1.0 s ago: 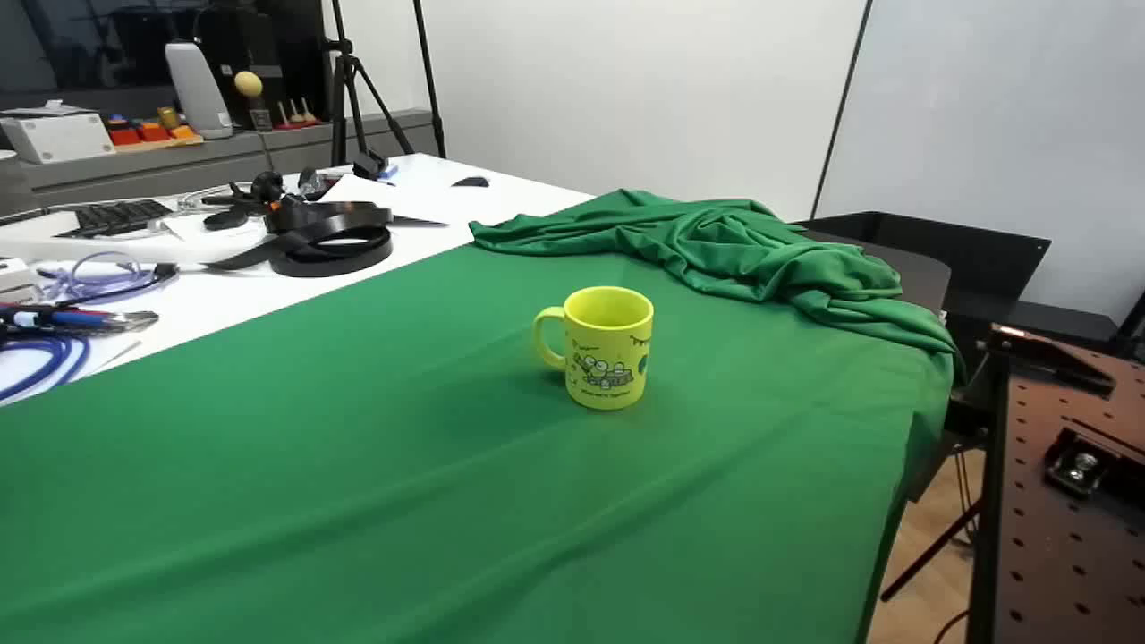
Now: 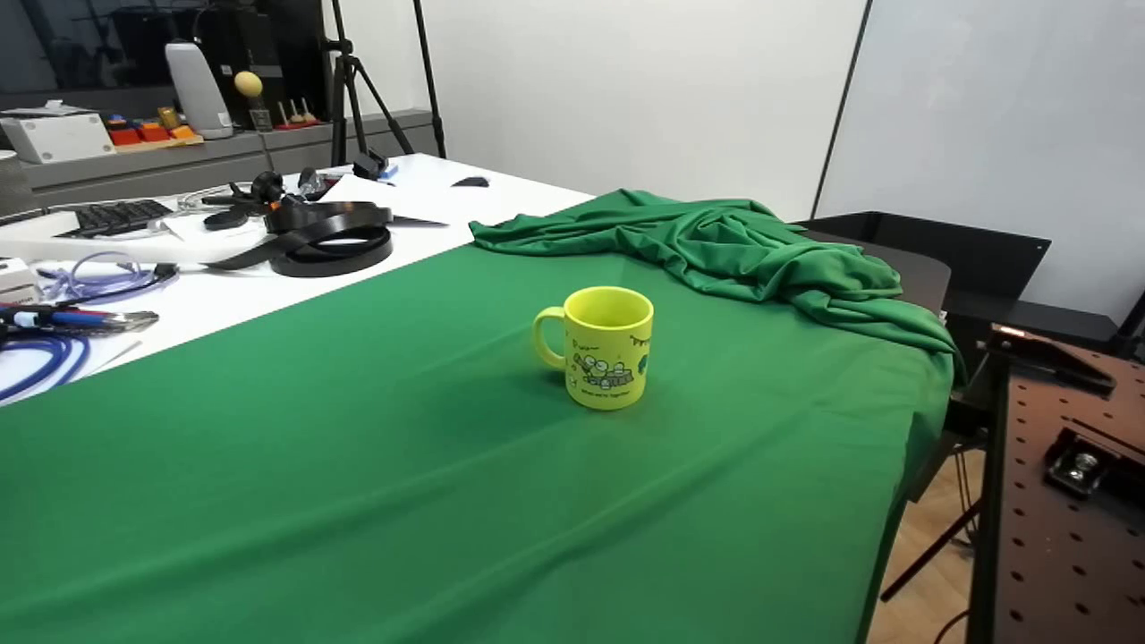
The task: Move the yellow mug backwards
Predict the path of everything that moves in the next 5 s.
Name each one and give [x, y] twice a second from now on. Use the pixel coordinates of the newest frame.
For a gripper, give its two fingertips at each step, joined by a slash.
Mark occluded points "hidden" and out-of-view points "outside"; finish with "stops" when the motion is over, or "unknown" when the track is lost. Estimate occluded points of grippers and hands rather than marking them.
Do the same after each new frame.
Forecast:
yellow mug: [601, 347] [601, 347] [601, 347] [601, 347] [601, 347] [601, 347] [601, 347] [600, 346] [587, 330] [573, 314] [553, 295]
gripper: outside outside [709, 93]/[663, 112] [687, 183]/[656, 221] [676, 196]/[645, 236] [625, 247]/[586, 288] [623, 282]/[585, 325] [631, 316]/[604, 353] [608, 350]/[600, 363] [596, 349]/[592, 354] [542, 304]/[537, 309]

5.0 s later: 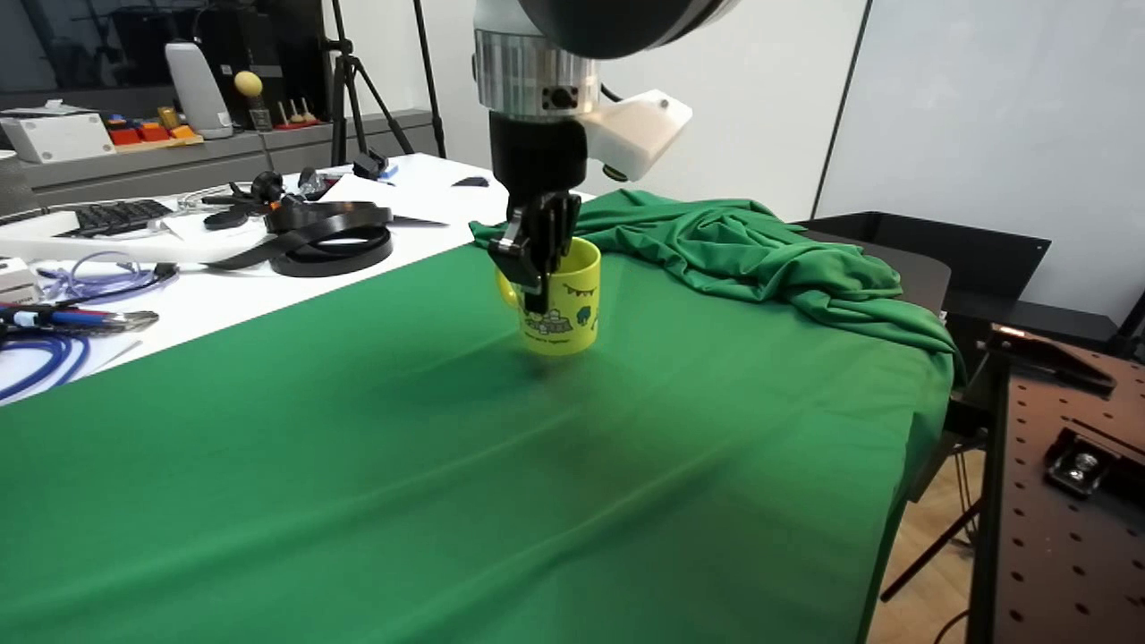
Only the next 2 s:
yellow mug: [553, 295] [504, 304] [492, 336] stops
gripper: [542, 304]/[537, 309] [489, 314]/[484, 319] [475, 347]/[471, 353] [476, 339]/[461, 357] [485, 297]/[446, 338]

